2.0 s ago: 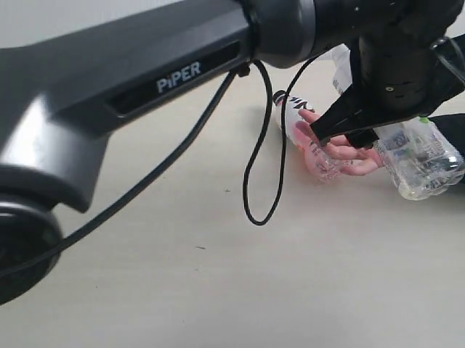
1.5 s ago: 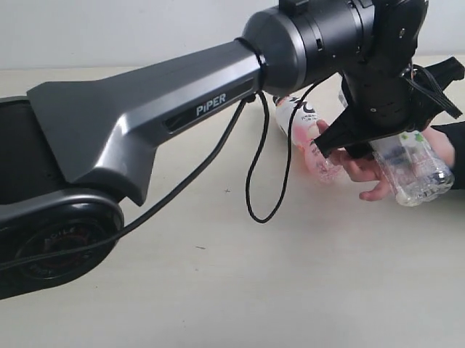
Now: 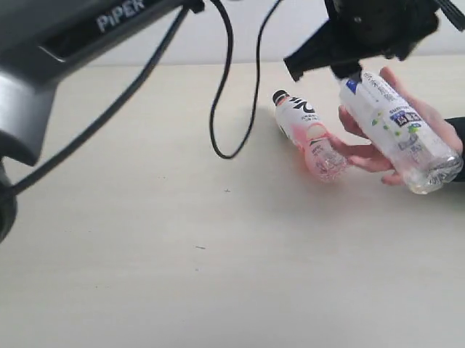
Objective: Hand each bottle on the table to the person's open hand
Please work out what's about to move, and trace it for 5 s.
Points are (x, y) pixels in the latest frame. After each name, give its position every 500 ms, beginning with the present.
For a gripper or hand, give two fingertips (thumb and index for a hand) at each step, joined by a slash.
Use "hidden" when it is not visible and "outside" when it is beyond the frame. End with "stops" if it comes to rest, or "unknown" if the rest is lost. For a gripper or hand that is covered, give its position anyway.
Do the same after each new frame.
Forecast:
person's hand: (384, 70)/(341, 109) outside outside outside outside outside (380, 38)/(323, 72) (364, 48)/(305, 87) (353, 61)/(295, 100) (353, 73)/(299, 104) (352, 84)/(302, 109)
robot's left gripper: (365, 88)/(419, 62) (400, 48)/(401, 48) (218, 51)/(219, 51) (34, 147)/(35, 147) outside outside stops

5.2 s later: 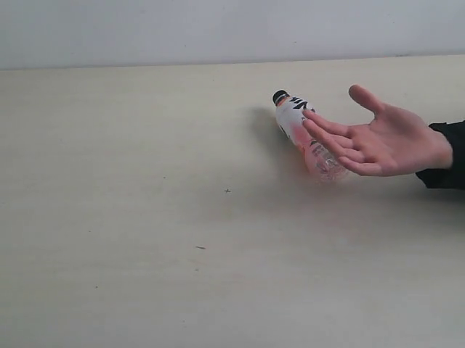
pink bottle with black cap: (312, 136) (312, 136) (312, 136) (312, 136) (312, 136) (312, 136) (312, 136) (310, 134) (280, 48) (320, 26) (365, 76)
person's hand: (352, 88)/(304, 111) (351, 94)/(307, 113) (350, 104)/(312, 116) (357, 102)/(314, 124) (366, 92)/(313, 133) (369, 90)/(310, 138) (367, 91)/(305, 139) (368, 90)/(304, 138) (364, 94)/(304, 133) (359, 90)/(302, 122) (365, 93)/(300, 117)
robot's right gripper: outside outside outside (291, 52)/(320, 42) (286, 97)/(323, 83) (288, 124)/(323, 108) (285, 139)/(321, 122) (282, 132)/(311, 119) (254, 37)/(289, 31) outside (316, 64)/(357, 52)

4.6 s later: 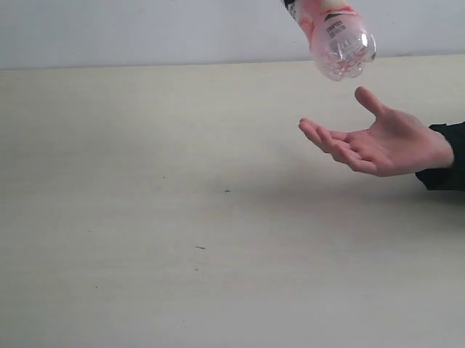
pink bottle with black cap: (328, 22) (374, 89) (384, 148) (385, 151) (382, 149) (379, 144) (397, 118) (424, 88) hidden hidden hidden
person's hand: (358, 89)/(302, 120) (367, 94)/(299, 116) (385, 115)/(306, 120) (382, 112)/(307, 121) (368, 100)/(309, 118) (360, 85)/(313, 113) (378, 56)/(345, 83) (426, 16)/(410, 29) (461, 0)/(447, 0) outside outside
robot's right gripper: outside (326, 78)/(368, 65) (342, 135)/(384, 122) (339, 140)/(391, 122) (335, 126)/(398, 103) (451, 88)/(452, 88) outside outside outside outside outside

